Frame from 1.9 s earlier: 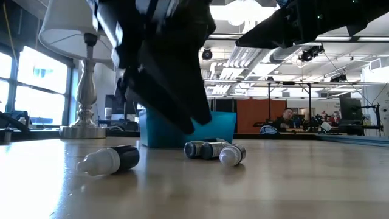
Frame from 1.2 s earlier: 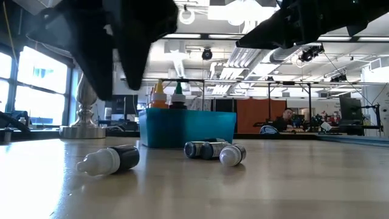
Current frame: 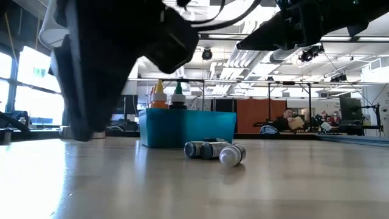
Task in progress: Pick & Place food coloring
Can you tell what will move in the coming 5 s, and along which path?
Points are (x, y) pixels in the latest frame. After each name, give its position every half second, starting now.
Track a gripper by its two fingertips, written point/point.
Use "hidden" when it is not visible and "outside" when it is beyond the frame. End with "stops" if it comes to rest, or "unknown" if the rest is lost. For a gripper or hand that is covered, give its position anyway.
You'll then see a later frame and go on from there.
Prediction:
robot's left gripper: (82, 143)/(94, 135) outside outside outside outside outside outside outside outside outside outside/(2, 177)
robot's right gripper: (240, 45)/(237, 46) (240, 45)/(237, 46) (240, 45)/(237, 46) (240, 45)/(237, 46) (240, 45)/(237, 46) (240, 45)/(237, 46) (238, 38)/(235, 38) (235, 20)/(232, 21) (235, 3)/(232, 6) outside outside

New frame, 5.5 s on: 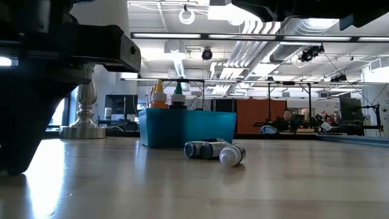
dark food coloring bottle with white cap: hidden (16, 155) (69, 142) (183, 90) (208, 86) hidden hidden hidden hidden hidden hidden
dark food coloring bottle with white cap: (233, 155) (233, 155) (233, 155) (233, 155) (233, 155) (233, 155) (233, 155) (234, 155) (248, 154) (254, 154) (254, 154)
robot's left gripper: outside/(27, 172) outside/(23, 168) (69, 148)/(81, 149) (198, 88)/(205, 88) (202, 101)/(206, 102) (208, 114)/(215, 114) (204, 59)/(211, 57) (188, 1)/outside outside outside (128, 37)/(140, 37)
robot's right gripper: outside outside outside/(232, 2) (246, 51)/(241, 51) (261, 78)/(255, 80) (266, 75)/(259, 79) (291, 53)/(263, 55) (246, 151)/(219, 144) (250, 158)/(223, 147) (214, 102)/(202, 100) (247, 106)/(238, 106)

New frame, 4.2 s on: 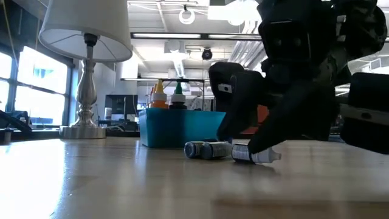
dark food coloring bottle with white cap: (255, 154) (254, 154) (254, 154) (253, 154) (253, 154) (250, 140) (245, 118) (239, 96) (218, 99) (200, 102) hidden
robot's left gripper: outside outside (124, 64)/(135, 65) (158, 69)/(169, 69) (170, 83)/(181, 83) (172, 76)/(182, 77) (173, 77)/(183, 78) (174, 76)/(183, 78) (175, 79)/(184, 80) (177, 81)/(186, 81) (180, 83)/(191, 81)
robot's right gripper: (246, 148)/(219, 137) (230, 97)/(222, 96) (245, 118)/(237, 118) (246, 138)/(242, 136) (244, 130)/(243, 131) (238, 139)/(239, 139) (247, 164)/(247, 159) (235, 108)/(234, 107) (198, 106)/(199, 106) (200, 103)/(200, 103) (247, 103)/(230, 102)

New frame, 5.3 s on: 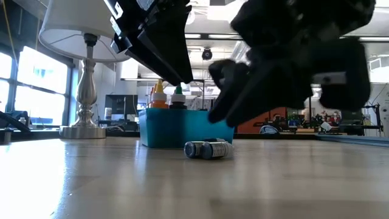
dark food coloring bottle with white cap: (216, 150) (227, 151) (227, 151) (215, 115) (199, 76) hidden hidden hidden hidden hidden hidden
robot's right gripper: (228, 122)/(211, 118) (221, 154)/(207, 147) (231, 166)/(217, 159) (198, 89)/(196, 87) (197, 99)/(197, 99) (198, 98)/(195, 97) (225, 124)/(221, 118) (219, 128)/(217, 124) (216, 145)/(211, 139) (208, 139)/(205, 130) (211, 144)/(206, 136)

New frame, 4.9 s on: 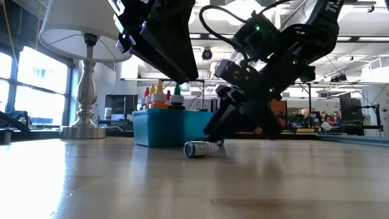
dark food coloring bottle with white cap: (209, 143) (207, 144) (205, 144) (204, 144) (203, 128) (203, 88) hidden hidden hidden hidden hidden
robot's left gripper: (185, 81)/(196, 78) (186, 81)/(196, 78) (186, 81)/(196, 78) (185, 81)/(195, 79) (185, 81)/(195, 79) (185, 81)/(196, 79) (188, 81)/(199, 77) (208, 76)/(221, 70) (212, 105)/(227, 99) (200, 137)/(214, 135) (197, 139)/(211, 137)
robot's right gripper: (208, 141)/(203, 133) (221, 152)/(214, 146) (211, 144)/(208, 139) (203, 149)/(202, 145) (203, 146)/(202, 144) (201, 87)/(203, 86) (202, 103)/(203, 100) (221, 81)/(220, 77) (276, 31)/(269, 34) (277, 8)/(273, 10) (276, 5)/(272, 7)

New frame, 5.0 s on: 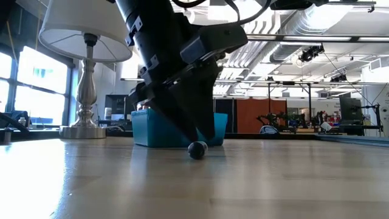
dark food coloring bottle with white cap: (198, 150) (205, 149) (213, 149) (220, 148) (222, 148) (221, 147) (221, 147) (207, 148) (205, 148) (208, 116) (210, 85)
robot's left gripper: (197, 139)/(211, 137) (189, 142)/(204, 140) (187, 158)/(201, 160) (197, 155)/(213, 155) (219, 141)/(237, 136) (225, 116)/(236, 118) (217, 134)/(226, 135) (212, 160)/(221, 164) (214, 161)/(218, 163) (233, 134)/(236, 134) (216, 87)/(218, 88)

